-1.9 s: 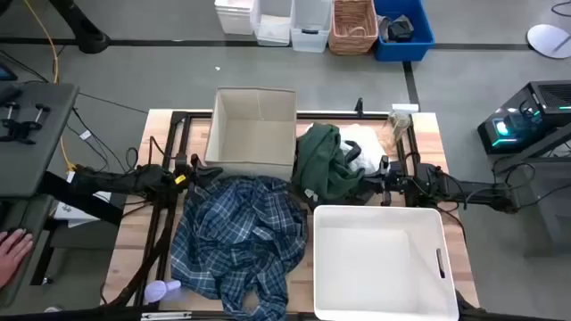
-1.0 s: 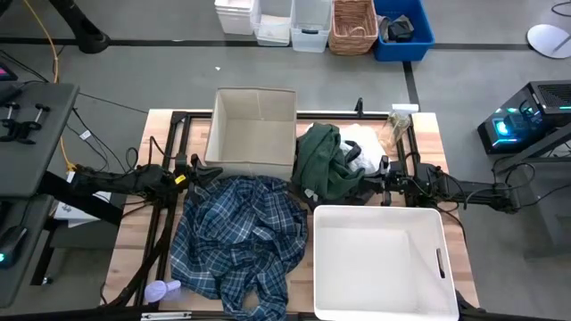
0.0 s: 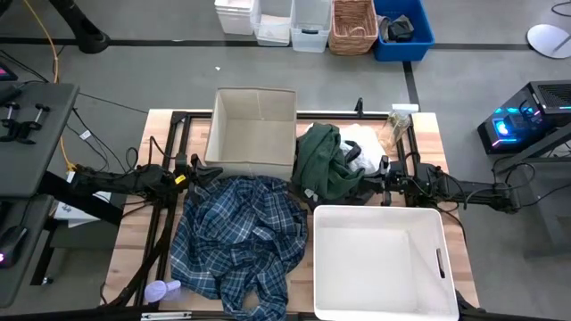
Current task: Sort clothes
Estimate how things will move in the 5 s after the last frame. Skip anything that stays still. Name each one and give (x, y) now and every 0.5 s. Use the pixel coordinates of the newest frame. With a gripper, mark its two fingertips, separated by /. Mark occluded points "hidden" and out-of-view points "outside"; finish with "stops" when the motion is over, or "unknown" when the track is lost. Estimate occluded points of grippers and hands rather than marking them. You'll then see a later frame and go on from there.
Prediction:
robot's left gripper: (222, 170)/(222, 170) (222, 170)/(222, 170) (222, 170)/(222, 170) (222, 170)/(222, 170) (222, 170)/(222, 170) (222, 170)/(222, 170) (222, 169)/(222, 169) (223, 170)/(223, 170) (218, 185)/(218, 186) (229, 204)/(223, 220) (222, 199)/(226, 216)

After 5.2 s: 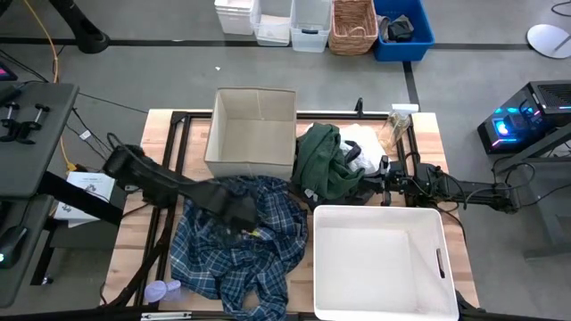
blue plaid shirt: (241, 243) (242, 243) (245, 235) (239, 195) (223, 151) (231, 174) (249, 200) (248, 197) stops
white lace garment: hidden hidden hidden (248, 220) (248, 208) (246, 226) (253, 225) stops
robot's left gripper: (229, 211)/(234, 227) (237, 228)/(240, 243) (249, 227)/(249, 230) (212, 141)/(211, 144) (182, 97)/(179, 100) (210, 113)/(209, 117) (237, 125)/(239, 139) (245, 168)/(245, 183) (249, 158)/(250, 172) (252, 158)/(252, 169) (269, 141)/(269, 141)

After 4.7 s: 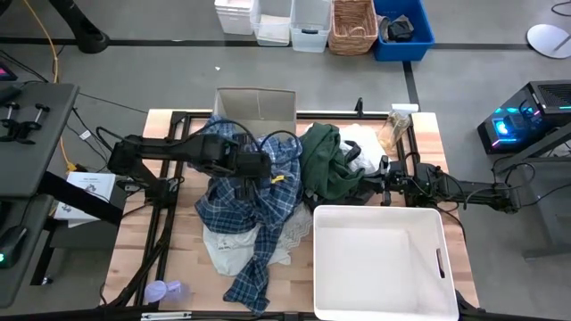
blue plaid shirt: (248, 197) (249, 193) (250, 189) (251, 185) (251, 186) (252, 187) (252, 187) (252, 187) (254, 181) (258, 165) (261, 149)
robot's left gripper: (255, 165)/(255, 166) (257, 78)/(257, 78) (232, 53)/(232, 53) (245, 123)/(246, 124) (251, 114)/(259, 127) (255, 159)/(259, 174) (264, 171)/(274, 188) (264, 170)/(271, 183) (262, 113)/(262, 113) outside (300, 109)/(300, 109)

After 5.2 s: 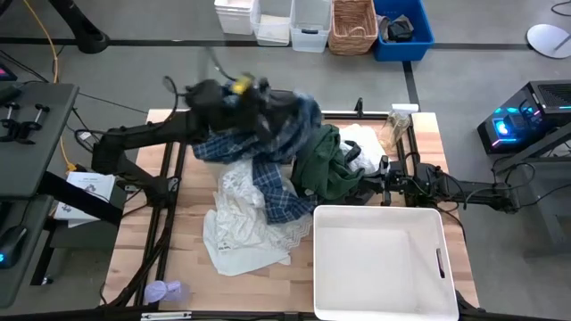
blue plaid shirt: (263, 142) (264, 144) (266, 147) (267, 151) (267, 150) (267, 150) (267, 150) (267, 150) (267, 146) (265, 135) (253, 130)
robot's left gripper: (301, 96)/(301, 96) (234, 65)/(234, 65) (236, 120)/(236, 120) (234, 131)/(235, 132) (240, 111)/(248, 122) (267, 161)/(259, 179) (285, 174)/(273, 186) (283, 177)/(272, 187) (284, 180)/(284, 180) (228, 62)/(228, 62) (257, 119)/(257, 119)

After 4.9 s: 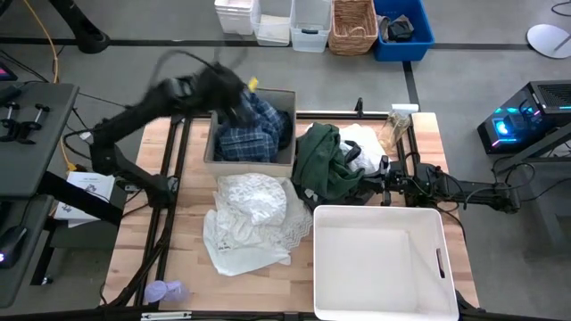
dark green garment: (325, 164) (325, 164) (325, 164) (325, 164) (325, 164) (325, 164) (325, 165) (324, 167) (335, 134) (239, 71) (269, 95)
robot's left gripper: (238, 93)/(238, 93) (256, 153)/(256, 153) (264, 132)/(268, 140) (240, 123)/(248, 137) (271, 125)/(278, 136) (314, 144)/(322, 156) (307, 145)/(317, 157) (316, 160)/(316, 160) (331, 105)/(331, 105) (210, 20)/(210, 20) (242, 39)/(242, 39)

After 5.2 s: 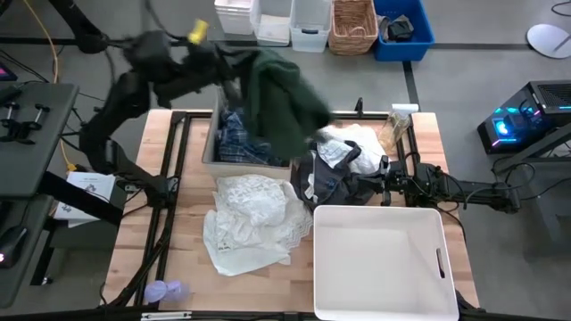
dark green garment: (278, 103) (264, 106) (242, 118) (256, 130) (254, 134) (256, 137) (257, 140) stops
white lace garment: (253, 224) (253, 224) (253, 224) (253, 224) (253, 224) (253, 225) (253, 225) (253, 226) (253, 226) (254, 231) (256, 238)
robot's left gripper: (256, 49)/(256, 49) (227, 50)/(227, 50) (206, 73)/(206, 73) (267, 98)/(267, 98) (243, 128)/(243, 128) (248, 158)/(248, 158) (247, 140)/(254, 147) (236, 125)/(245, 136) (230, 189)/(233, 208) (243, 202)/(246, 219) (244, 233)/(245, 242)

